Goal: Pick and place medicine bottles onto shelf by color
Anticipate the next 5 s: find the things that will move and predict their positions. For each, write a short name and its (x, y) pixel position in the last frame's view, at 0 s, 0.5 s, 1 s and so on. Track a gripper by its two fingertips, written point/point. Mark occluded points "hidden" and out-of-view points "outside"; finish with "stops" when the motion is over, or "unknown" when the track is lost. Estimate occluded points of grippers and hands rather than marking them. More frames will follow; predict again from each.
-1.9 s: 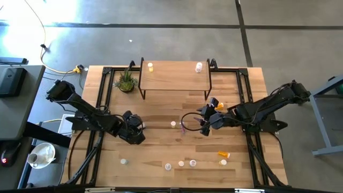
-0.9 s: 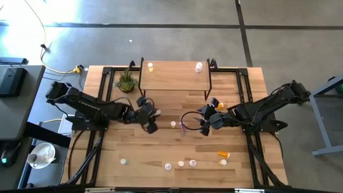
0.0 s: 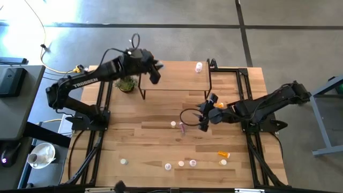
robot's left gripper: (160, 62)/(162, 65) (160, 59)/(163, 61) (164, 65)/(166, 68) (165, 66)/(167, 69) (165, 65)/(168, 69) (165, 61)/(169, 66) (168, 67)/(170, 72) (176, 89)/(176, 95) (176, 104)/(175, 110) (169, 113)/(168, 119) (163, 120)/(162, 127)
robot's right gripper: (193, 113)/(195, 106) (193, 108)/(196, 102) (193, 108)/(196, 102) (193, 108)/(196, 102) (193, 108)/(196, 102) (194, 108)/(197, 102) (197, 118)/(200, 112) (200, 125)/(203, 119) (199, 132)/(200, 125) (190, 143)/(189, 135) (184, 148)/(183, 140)

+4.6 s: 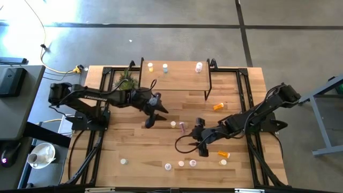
orange bottle with white cap: (181, 164) (181, 164) (181, 164) (181, 164) (181, 164) (181, 164) (181, 164) (181, 164) (181, 163) (177, 137) (179, 81)
robot's left gripper: (168, 113)/(167, 119) (162, 122)/(162, 128) (160, 129)/(159, 136) stops
robot's right gripper: (189, 145)/(188, 137) (184, 150)/(182, 143) (182, 157)/(180, 150) (181, 165)/(178, 158) (182, 165)/(179, 158) (183, 167)/(180, 160) (182, 168)/(180, 161) (182, 167)/(181, 163) (181, 165)/(179, 161) (178, 139)/(177, 134) (180, 85)/(181, 80)

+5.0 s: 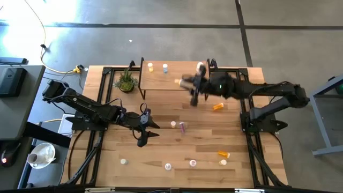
orange bottle with white cap: (179, 81) (190, 57) (192, 48) (185, 59) (183, 67) stops
robot's right gripper: (180, 85)/(181, 80) (189, 59)/(192, 56) (191, 49)/(194, 47) (182, 61)/(185, 59) (181, 69)/(183, 67) (181, 71)/(184, 68) (181, 71)/(184, 68) (181, 71)/(184, 68) (182, 70)/(185, 67) (182, 69)/(186, 65) (184, 72)/(187, 68)

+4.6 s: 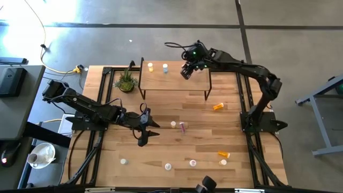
robot's left gripper: (160, 128)/(159, 134) (159, 127)/(158, 134) (158, 123)/(158, 131) (158, 125)/(158, 132) (165, 127)/(165, 134) (167, 123)/(168, 130) (170, 120)/(171, 127) (171, 119)/(173, 126) (172, 119)/(174, 126) stops
robot's right gripper: (182, 68)/(186, 64) (185, 76)/(188, 70) (188, 89)/(190, 82) (197, 104)/(198, 98) (202, 111)/(203, 104) (203, 115)/(205, 109) (206, 117)/(209, 110) stops

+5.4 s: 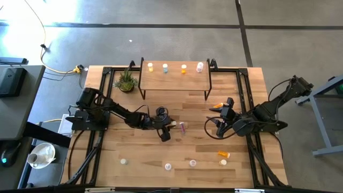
yellow bottle with white cap: (174, 124) (174, 124) (161, 99) (153, 81) (150, 76) stops
robot's left gripper: (175, 121)/(176, 125) (175, 121)/(175, 125) (161, 97)/(163, 101) (152, 75)/(155, 79) (149, 71)/(151, 74) (151, 73)/(153, 76) (149, 73)/(152, 76) (149, 73)/(152, 76) (149, 72)/(153, 76) (151, 73)/(154, 77) (152, 92)/(153, 98)
robot's right gripper: (207, 117)/(209, 110) (207, 117)/(209, 110) (207, 117)/(209, 110) (207, 117)/(209, 110) (207, 117)/(209, 110) (207, 117)/(209, 110) (207, 117)/(209, 110) (207, 117)/(209, 110) (207, 117)/(209, 110) (206, 123)/(208, 116) (203, 136)/(203, 128)

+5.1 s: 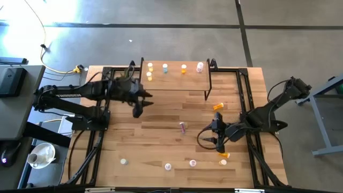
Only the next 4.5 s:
white bottle with pink and green label: (193, 163) (193, 163) (193, 163) (193, 163) (193, 163) (191, 159) (189, 127) (204, 80) (202, 78) (201, 76)
robot's left gripper: (153, 96)/(153, 103) (155, 113)/(155, 120) (154, 119)/(153, 125) stops
robot's right gripper: (203, 140)/(203, 131) (201, 153)/(199, 145) (197, 166)/(194, 157) (194, 169)/(191, 160) (193, 168)/(191, 161) (191, 162)/(189, 157) (190, 129)/(190, 124) (202, 81)/(205, 76) (205, 67)/(209, 64) (199, 74)/(202, 71)

